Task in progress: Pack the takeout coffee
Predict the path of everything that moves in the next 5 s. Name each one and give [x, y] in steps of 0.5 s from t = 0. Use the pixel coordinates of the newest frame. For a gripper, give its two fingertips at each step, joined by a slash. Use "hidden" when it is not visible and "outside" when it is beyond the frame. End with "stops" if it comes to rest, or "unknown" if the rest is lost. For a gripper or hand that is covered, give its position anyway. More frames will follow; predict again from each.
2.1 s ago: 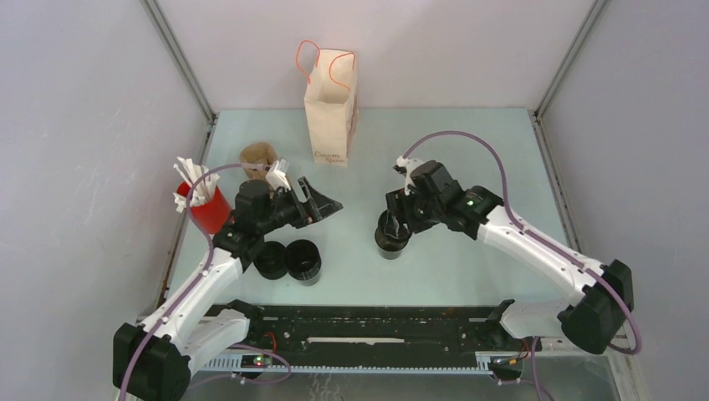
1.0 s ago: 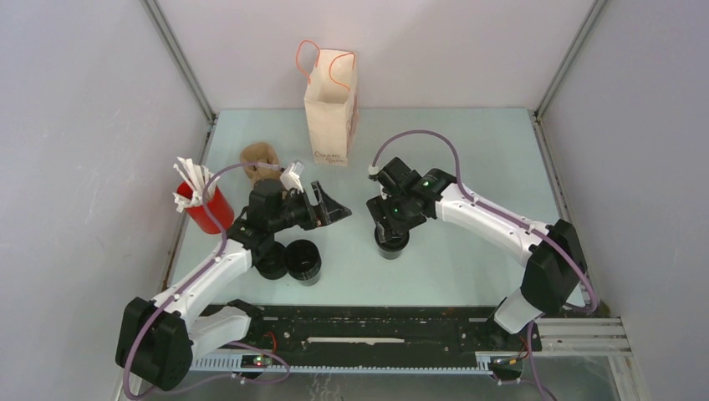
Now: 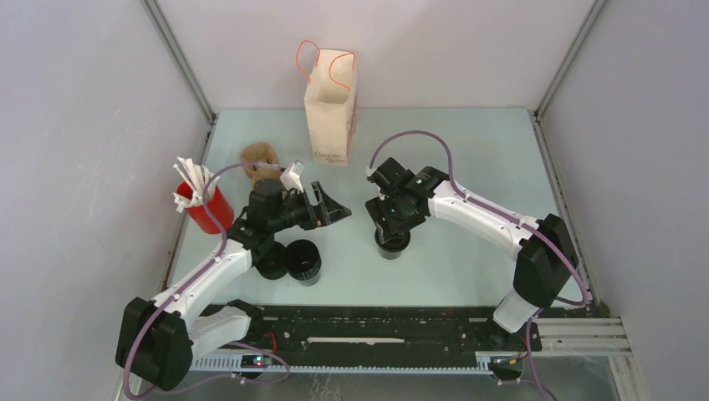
robot's left gripper: [333, 216]/[350, 212] [333, 216]/[350, 212] [333, 216]/[350, 212] [335, 219]/[353, 215] [338, 222]/[355, 219] [338, 223]/[355, 219] [344, 229]/[362, 226] [362, 225]/[371, 223] [370, 226]/[376, 224] [371, 228]/[376, 227] [373, 232]/[377, 231]
robot's right gripper: [384, 240]/[405, 230] [383, 240]/[404, 229] [382, 241]/[403, 230] [379, 241]/[401, 229] [382, 240]/[404, 228] [381, 240]/[405, 227] [380, 238]/[406, 224] [403, 220]/[424, 216] [405, 224]/[416, 227] [397, 229]/[409, 232] [396, 232]/[407, 235]

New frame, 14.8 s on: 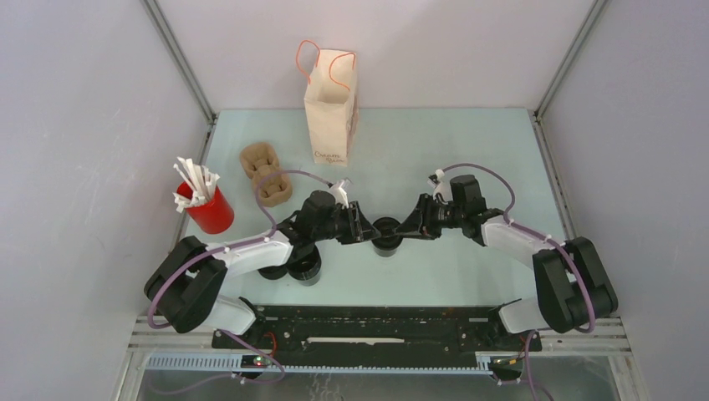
robot's left gripper: [372, 236]/[379, 235] [373, 233]/[379, 233] [373, 234]/[379, 233] [373, 232]/[379, 231] [374, 232]/[380, 232] [374, 232]/[379, 231] [372, 225]/[378, 223] [375, 231]/[381, 230] [364, 234]/[384, 233] [350, 222]/[372, 222] [315, 224]/[337, 226]
robot's right gripper: [395, 232]/[400, 235] [395, 228]/[405, 234] [393, 224]/[402, 228] [393, 223]/[396, 227] [384, 216]/[393, 221] [385, 217]/[390, 220] [385, 214]/[390, 218] [387, 221]/[399, 225] [394, 221]/[414, 225] [392, 230]/[418, 223] [387, 236]/[413, 223]

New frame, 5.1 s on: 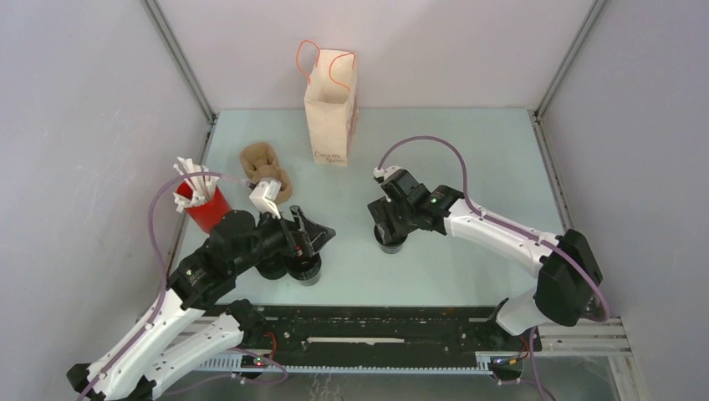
black lidded coffee cup: [391, 235] [393, 236] [393, 236] [394, 236] [407, 225] [481, 171] [483, 176] [482, 178] hidden [484, 176] [484, 176]
robot's left gripper: [311, 227]/[334, 230] [308, 233]/[331, 236] [304, 236]/[328, 239] [302, 238]/[326, 242] [293, 226]/[319, 231] [287, 206]/[318, 210] [282, 206]/[314, 210] [270, 208]/[304, 212] [273, 187]/[307, 186] [283, 171]/[299, 168] [282, 177]/[295, 173]
robot's right gripper: [384, 235]/[410, 221] [379, 234]/[406, 220] [379, 237]/[406, 223] [382, 236]/[407, 224] [396, 222]/[420, 214] [472, 160]/[497, 164] [478, 166]/[502, 169] [471, 170]/[501, 174] [404, 175]/[435, 169] [384, 216]/[409, 207] [377, 215]/[401, 206]

